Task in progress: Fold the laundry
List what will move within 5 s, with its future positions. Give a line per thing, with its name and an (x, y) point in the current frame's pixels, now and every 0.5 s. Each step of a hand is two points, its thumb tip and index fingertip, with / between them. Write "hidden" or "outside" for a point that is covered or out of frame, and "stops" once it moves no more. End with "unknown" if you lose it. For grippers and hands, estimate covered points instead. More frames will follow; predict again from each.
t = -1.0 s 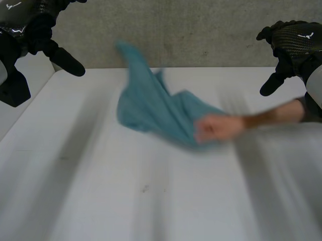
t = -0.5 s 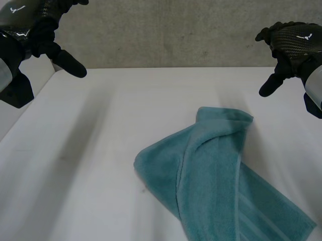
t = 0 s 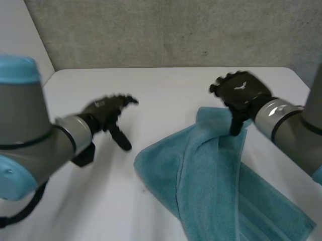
teal towel: (217, 179) (217, 179) (204, 156) (174, 52) (153, 133) (153, 131) (151, 132) (151, 132) (147, 132) (151, 128) (142, 124)
left robot hand: (129, 148)/(137, 102) (147, 179)/(149, 146) (139, 125)/(141, 104) (120, 72)/(124, 52) (126, 174)/(133, 134) (101, 177)/(107, 132) (95, 182)/(99, 148) (95, 178)/(96, 157) (68, 138)/(68, 126) (52, 122)/(52, 108) (44, 114)/(44, 100)
right robot hand: (234, 133)/(211, 91) (195, 145)/(174, 113) (193, 107)/(185, 96) (223, 35)/(216, 29) (215, 155)/(203, 140) (215, 131)/(206, 116) (215, 135)/(208, 121) (215, 138)/(207, 124) (200, 164)/(186, 135) (228, 114)/(212, 86) (226, 134)/(212, 113)

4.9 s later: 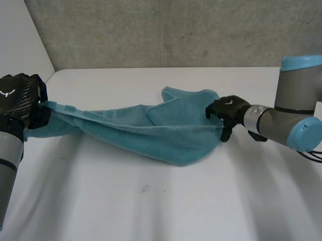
teal towel: (143, 126) (137, 117) (151, 127) (153, 78) (158, 69) (169, 119) (169, 118) (171, 117) (175, 111) (170, 130) (172, 76)
left robot hand: (46, 117)/(45, 103) (38, 102)/(37, 87) (44, 89)/(45, 73) (42, 64)/(43, 49) (45, 70)/(47, 56) (56, 121)/(58, 109) (66, 133)/(69, 114) (71, 143)/(74, 119) (58, 133)/(66, 108) (45, 118)/(53, 100) (39, 34)/(43, 18)
right robot hand: (223, 140)/(208, 117) (234, 109)/(229, 97) (282, 90)/(275, 79) (275, 71)/(268, 57) (267, 86)/(263, 68) (261, 154)/(259, 129) (271, 141)/(268, 126) (280, 132)/(277, 123) (292, 120)/(290, 110) (316, 111)/(310, 100) (317, 26)/(313, 12)

